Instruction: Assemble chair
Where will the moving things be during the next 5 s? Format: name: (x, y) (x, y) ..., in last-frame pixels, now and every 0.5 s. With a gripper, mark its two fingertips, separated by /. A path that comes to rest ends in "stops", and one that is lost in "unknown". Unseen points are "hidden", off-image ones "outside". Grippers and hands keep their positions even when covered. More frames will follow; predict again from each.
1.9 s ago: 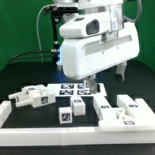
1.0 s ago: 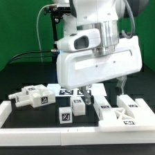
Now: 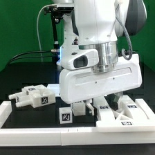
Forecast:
white chair backrest: (120, 112) (120, 112) (121, 109) (123, 105) (113, 105) (110, 106) (110, 106) (110, 106) (110, 106) (109, 106) (107, 106)
white chair leg: (77, 105) (77, 105) (77, 105) (77, 105) (76, 105) (75, 105) (75, 105) (75, 105) (75, 105) (73, 105) (67, 106)
gripper: (92, 116)/(115, 110) (98, 114)/(110, 111) (99, 112)/(110, 109) (100, 111)/(111, 109) (112, 76)/(123, 74) (113, 76)/(122, 75) (91, 94)/(112, 89) (84, 104)/(105, 97) (79, 107)/(99, 100) (77, 109)/(97, 101) (82, 107)/(91, 103)

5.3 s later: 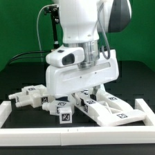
white chair backrest: (107, 106) (108, 91) (112, 85) (112, 83) (112, 85) (116, 86) (122, 86) (124, 88) (124, 90) (122, 92) (122, 93)
gripper: (83, 105)/(92, 101) (88, 84)/(96, 81) (88, 87)/(96, 84) (99, 80)/(105, 77) (108, 84)/(109, 82) (107, 85)/(109, 82) (115, 85)/(117, 83) (124, 87)/(124, 85) (113, 97)/(114, 93) (114, 99)/(115, 93) (108, 90)/(111, 83)

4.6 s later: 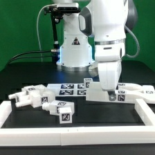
white chair leg: (60, 108) (60, 108) (60, 108) (60, 108) (60, 108) (60, 108) (60, 108) (62, 95) (63, 90) (64, 91) (64, 93)
gripper: (113, 100)/(115, 93) (108, 91)/(111, 83) (90, 95)/(93, 87) (78, 98)/(83, 89) (55, 102)/(63, 92) (51, 111)/(60, 100) (54, 109)/(58, 104) (52, 94)/(59, 91) (58, 89)/(64, 86) (57, 90)/(65, 88) (57, 93)/(66, 90)

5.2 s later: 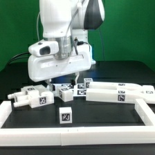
white cube nut: (66, 116) (66, 116) (66, 116) (66, 116) (66, 116) (65, 116) (63, 116) (56, 110) (43, 91) (36, 89) (22, 85)
gripper: (55, 91)/(69, 88) (53, 88)/(73, 82) (54, 94)/(76, 87) (56, 109)/(79, 103) (47, 115)/(70, 107) (48, 117)/(73, 110) (48, 122)/(70, 116) (54, 120)/(65, 117) (39, 98)/(50, 95) (30, 93)/(40, 91) (18, 88)/(28, 86)

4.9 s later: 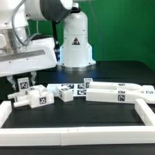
white cube nut: (24, 84) (18, 86) (14, 88) (11, 90) (11, 92) (11, 93) stops
white chair seat with pegs: (34, 97) (34, 97) (34, 97) (34, 97) (36, 97) (38, 97) (38, 97) (38, 97) (38, 97) (38, 99) (40, 100)
white chair leg: (31, 92) (31, 92) (31, 92) (32, 92) (34, 93) (36, 93) (36, 93) (36, 93) (36, 93) (38, 93) (40, 90)
gripper: (18, 88)/(28, 86) (8, 88)/(17, 86) (7, 91)/(16, 89) (6, 93)/(15, 92) (2, 94)/(20, 91) (7, 89)/(29, 85) (19, 91)/(41, 88) (25, 93)/(46, 89) (29, 94)/(42, 91) (32, 94)/(41, 92) (34, 92)/(44, 90)

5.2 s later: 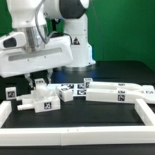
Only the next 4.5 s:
white chair leg: (41, 87) (36, 86) (32, 86) (28, 86) (30, 88) stops
gripper: (35, 85)/(44, 83) (27, 77)/(36, 75) (24, 77)/(33, 75) (23, 86)/(32, 84) (22, 88)/(35, 85) (20, 81)/(42, 76) (18, 86)/(40, 81) (15, 91)/(37, 86) (14, 96)/(36, 92) (16, 99)/(35, 96)

